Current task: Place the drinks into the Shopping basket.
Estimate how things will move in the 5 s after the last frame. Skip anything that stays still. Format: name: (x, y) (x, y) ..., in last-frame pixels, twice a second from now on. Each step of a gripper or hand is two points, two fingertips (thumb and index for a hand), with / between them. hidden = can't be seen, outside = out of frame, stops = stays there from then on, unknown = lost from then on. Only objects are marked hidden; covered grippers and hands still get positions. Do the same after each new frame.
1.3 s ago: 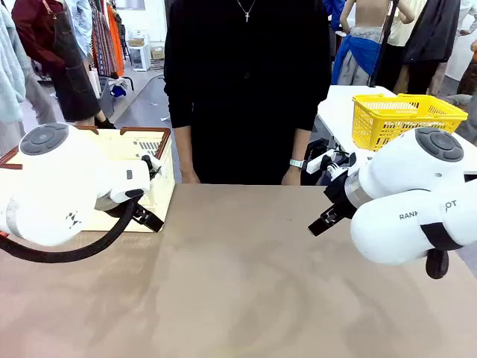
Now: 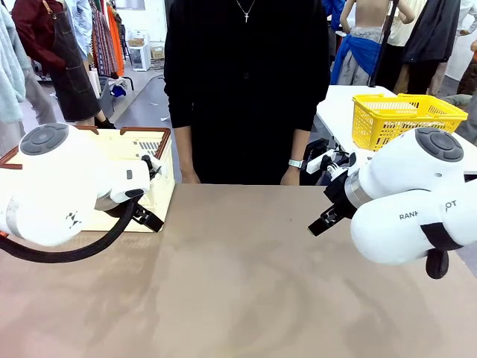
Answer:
blue Pocari Sweat can: hidden hidden hidden hidden hidden hidden (385, 66) (365, 124) (342, 213) (364, 264) (360, 264)
hand on the left: (200, 191)/(195, 201) (201, 191)/(195, 201) (201, 191)/(196, 201) (204, 191)/(198, 200) (212, 190)/(206, 200) (214, 190)/(208, 200) (215, 190)/(209, 199) (214, 188)/(208, 197) (213, 184)/(207, 192) (217, 181)/(211, 187) (219, 181)/(214, 188)
hand on the right: (280, 186)/(286, 195) (284, 179)/(289, 188) (289, 171)/(291, 180) (308, 156)/(311, 164) (385, 109)/(399, 111) (386, 83)/(401, 89) (387, 57)/(402, 67) (360, 112)/(381, 123) (329, 210)/(354, 224) (349, 254)/(361, 284) (341, 255)/(365, 292)
robot's left gripper: (158, 228)/(133, 212) (163, 244)/(137, 232) (107, 192)/(93, 204) outside outside stops
robot's right gripper: (337, 211)/(313, 228) (334, 227)/(310, 243) (400, 200)/(394, 192) outside outside outside stops

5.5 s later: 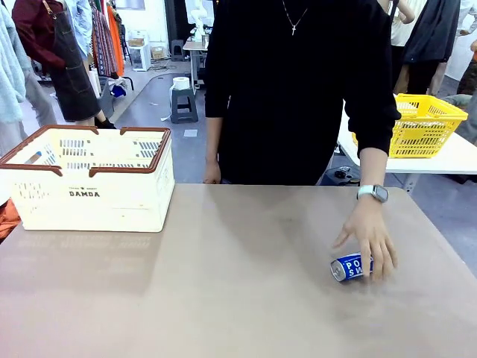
blue Pocari Sweat can: hidden hidden hidden hidden hidden (402, 124) (393, 107) (314, 119) (214, 182) (142, 250) (127, 274)
hand on the left: (219, 181)/(214, 188) (214, 184)/(208, 193) (201, 185)/(196, 194) (193, 186)/(188, 195) (200, 187)/(194, 197) (216, 183)/(211, 193) (261, 151)/(261, 162) (275, 126)/(279, 141) (220, 174)/(210, 177) (158, 244)/(125, 230) (162, 261)/(121, 248)
hand on the right: (333, 247)/(367, 280) (292, 167)/(293, 172) (288, 177)/(292, 183) (289, 184)/(297, 187) (382, 99)/(398, 94) (394, 108)/(406, 105) (388, 94)/(403, 90) (311, 101)/(324, 110) (280, 142)/(288, 155) (300, 181)/(306, 185) (297, 181)/(302, 184)
robot's right gripper: outside (475, 239)/outside (472, 227)/outside (393, 237)/(383, 243) (380, 227)/(356, 232) (375, 233)/(357, 242) (371, 227)/(380, 255) (359, 221)/(376, 252) (351, 250)/(370, 279) (349, 255)/(367, 282) (351, 261)/(362, 277)

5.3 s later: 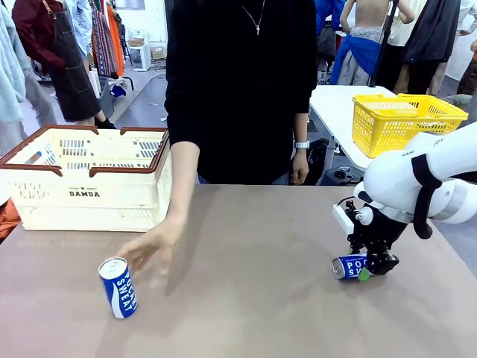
blue Pocari Sweat can: (361, 265) (344, 230) (328, 217) (317, 222) (242, 246) (222, 258) (209, 261) stops
hand on the left: (165, 271)/(119, 258) (213, 184)/(205, 188) (181, 182)/(175, 190) (196, 185)/(191, 194) (188, 185)/(183, 194) (208, 188)/(202, 198) (224, 189)/(219, 198) (226, 189)/(221, 199) (224, 187)/(219, 197) (246, 173)/(244, 182) (257, 153)/(260, 164)
hand on the right: (294, 181)/(300, 184) (284, 184)/(290, 190) (278, 184)/(284, 192) (283, 184)/(289, 192) (287, 183)/(292, 191) outside (353, 113)/(365, 113) (408, 109)/(421, 109) (408, 110)/(421, 110) (388, 85)/(405, 82) (308, 121)/(321, 127)
robot's right gripper: (352, 261)/(362, 277) (342, 237)/(341, 247) (325, 213)/(318, 220) (312, 220)/(303, 226) (245, 244)/(227, 245) (225, 254)/(207, 257) (213, 256)/(195, 260) (219, 252)/(191, 256) (238, 234)/(208, 236) (339, 218)/(323, 202) (427, 227)/(432, 196)

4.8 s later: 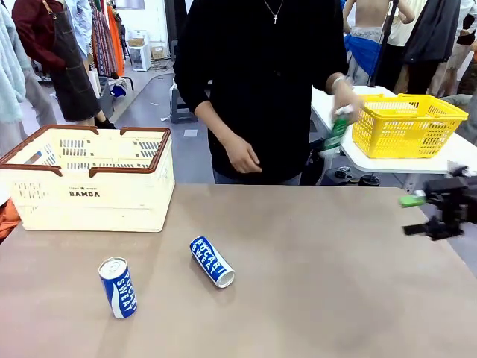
green and white cider can: (336, 132) (271, 139) (253, 151) (242, 163) (223, 198) (214, 212) (214, 216) stops
hand on the left: (259, 162)/(261, 171) (254, 140)/(258, 153) (251, 142)/(254, 157) (242, 153)/(247, 167) (223, 187)/(229, 202) (216, 202)/(222, 219) (218, 205)/(225, 222) (221, 207)/(230, 225) (227, 187)/(237, 199) (216, 181)/(218, 190) (198, 183)/(192, 192)
hand on the right: (334, 117)/(351, 122) (268, 126)/(277, 136) (269, 142)/(271, 166) (301, 177)/(307, 187) (298, 184)/(305, 191) (303, 184)/(310, 190) (303, 183)/(310, 191) (300, 183)/(307, 191) (298, 184)/(304, 191) (290, 184)/(297, 192) (280, 183)/(287, 192)
robot's left gripper: outside outside outside outside (122, 184)/(100, 187) (143, 202)/(121, 193) (78, 202)/(54, 203) (48, 203)/(20, 207) (163, 197)/(136, 181) (156, 185)/(128, 168) (126, 195)/(96, 181)
robot's right gripper: (403, 230)/(400, 202) (441, 223)/(454, 192) (434, 223)/(446, 192) stops

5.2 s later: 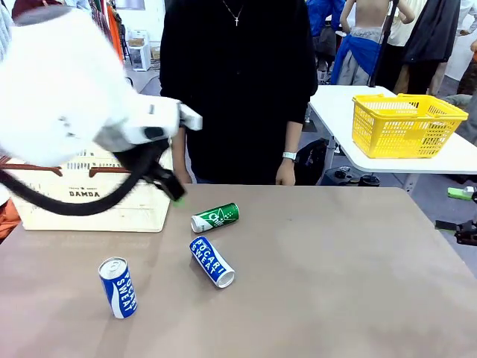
blue Pocari Sweat can: (212, 262) (212, 262) (212, 262) (212, 262) (212, 262) (212, 262) (212, 262) (212, 262) (204, 257) (175, 224) (144, 204)
hand on the left: (192, 183)/(186, 192) (190, 185)/(184, 194) (195, 184)/(190, 193) (205, 185)/(199, 194) (210, 185)/(204, 194) (213, 184)/(208, 193) (220, 184)/(215, 193) (217, 185)/(212, 194) (217, 184)/(212, 193) (217, 179)/(213, 189) (220, 180)/(215, 189)
hand on the right: (277, 183)/(283, 192) (278, 183)/(285, 192) (282, 183)/(289, 192) (289, 183)/(296, 189) (294, 184)/(300, 189) (295, 184)/(302, 192) stops
robot's left gripper: (170, 201)/(145, 181) (221, 229)/(216, 197) (188, 274)/(213, 242) (169, 272)/(197, 243) (186, 265)/(212, 237) (194, 272)/(219, 247) (199, 277)/(223, 253) (204, 275)/(222, 258) (203, 271)/(217, 258) (159, 238)/(172, 222) (104, 200)/(103, 192)

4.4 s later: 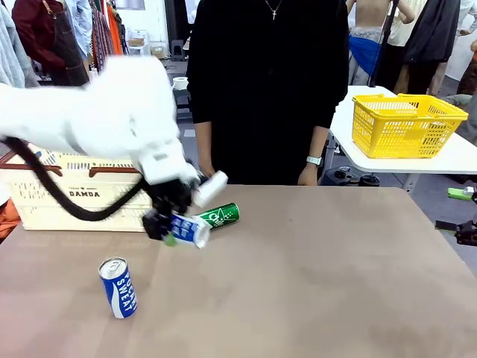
blue Pocari Sweat can: (181, 228) (150, 208) (119, 188) (97, 163) (110, 129) (113, 136) (119, 146) (124, 175) (130, 198) (132, 205) (134, 205)
green and white cider can: hidden hidden hidden hidden hidden hidden hidden hidden (435, 107) (431, 106) (392, 180)
hand on the left: (217, 179)/(212, 189) (219, 180)/(215, 189) (222, 181)/(217, 190) (222, 182)/(216, 190) (216, 183)/(211, 192) (226, 185)/(220, 194) (229, 186)/(223, 195) (228, 186)/(222, 195) (226, 185)/(221, 194) (223, 184)/(218, 192) (218, 182)/(212, 188)
hand on the right: (298, 184)/(305, 192) (297, 184)/(304, 192) (295, 184)/(302, 192) (295, 184)/(301, 192) (311, 173)/(319, 177) (385, 116)/(402, 109) (418, 116)/(434, 114) (419, 128)/(434, 125) (426, 112)/(442, 104) (419, 119)/(437, 107) (379, 187)/(400, 186)
robot's left gripper: (175, 245)/(188, 230) (106, 205)/(108, 195) (107, 201)/(104, 193) (113, 166)/(99, 165) (126, 136)/(106, 139) (128, 143)/(109, 146) (132, 151)/(113, 154) (140, 174)/(123, 175) (141, 187)/(124, 189) (145, 180)/(118, 182) (137, 152)/(107, 158)

